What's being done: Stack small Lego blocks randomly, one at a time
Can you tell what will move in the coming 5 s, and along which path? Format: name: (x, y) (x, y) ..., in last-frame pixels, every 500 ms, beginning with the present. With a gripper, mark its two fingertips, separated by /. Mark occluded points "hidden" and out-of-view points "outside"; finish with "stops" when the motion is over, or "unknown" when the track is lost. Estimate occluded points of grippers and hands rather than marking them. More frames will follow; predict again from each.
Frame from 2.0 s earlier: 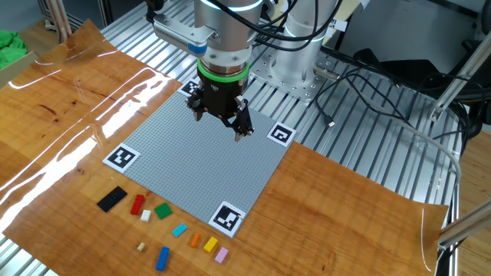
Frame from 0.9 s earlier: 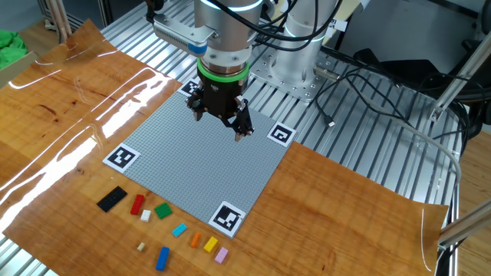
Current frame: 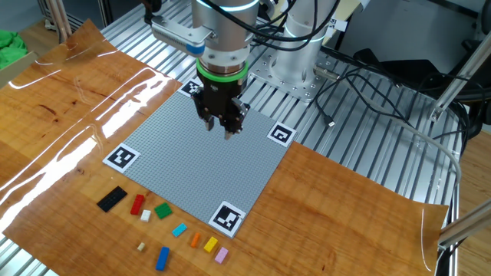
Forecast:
gripper: (230, 137)/(208, 126) (218, 137)/(216, 136) (206, 146)/(206, 146) (194, 161)/(194, 161) (181, 171)/(181, 171) (168, 179)/(168, 179) (157, 182)/(157, 182) (152, 184)/(152, 184) stops

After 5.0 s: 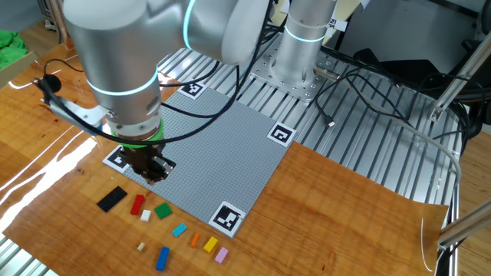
red Lego brick: (137, 205) (137, 205) (137, 205) (137, 205) (137, 205) (137, 205) (137, 205) (137, 205) (136, 205) (141, 201) (155, 192)
gripper: (152, 182)/(152, 182) (153, 182)/(153, 182) (152, 187)/(150, 185) (149, 197)/(136, 190) (149, 198)/(135, 192) (147, 202)/(133, 196) (146, 204)/(132, 198) (146, 204)/(133, 198) (142, 202)/(137, 200) (149, 197)/(144, 195) (161, 190)/(157, 187)

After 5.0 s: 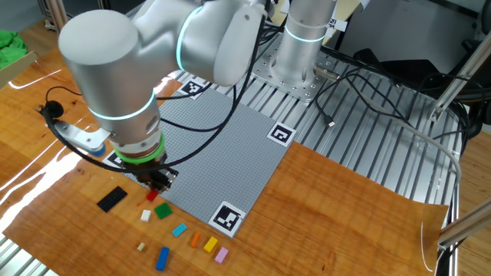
red Lego brick: (155, 192) (156, 194) (156, 193) (156, 193) (164, 183) (170, 177) (175, 171) (179, 168) (186, 158) (189, 153) (190, 151)
gripper: (160, 190)/(155, 188) (161, 191)/(157, 189) (162, 191)/(157, 188) (162, 190)/(157, 188) (169, 181)/(164, 179) (176, 175)/(171, 173) (180, 171)/(176, 169) (184, 167)/(180, 164) (191, 156)/(188, 154) (194, 152)/(190, 150) (196, 150)/(192, 148)

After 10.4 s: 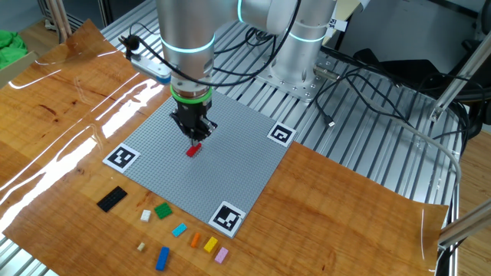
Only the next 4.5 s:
gripper: (195, 143)/(195, 143) (195, 144)/(195, 144) (195, 141)/(195, 141) (192, 149)/(186, 146) (182, 160)/(176, 157) (176, 173)/(170, 168) (177, 188)/(166, 178) (176, 192)/(166, 182) (181, 182)/(171, 175) (188, 159)/(188, 159)

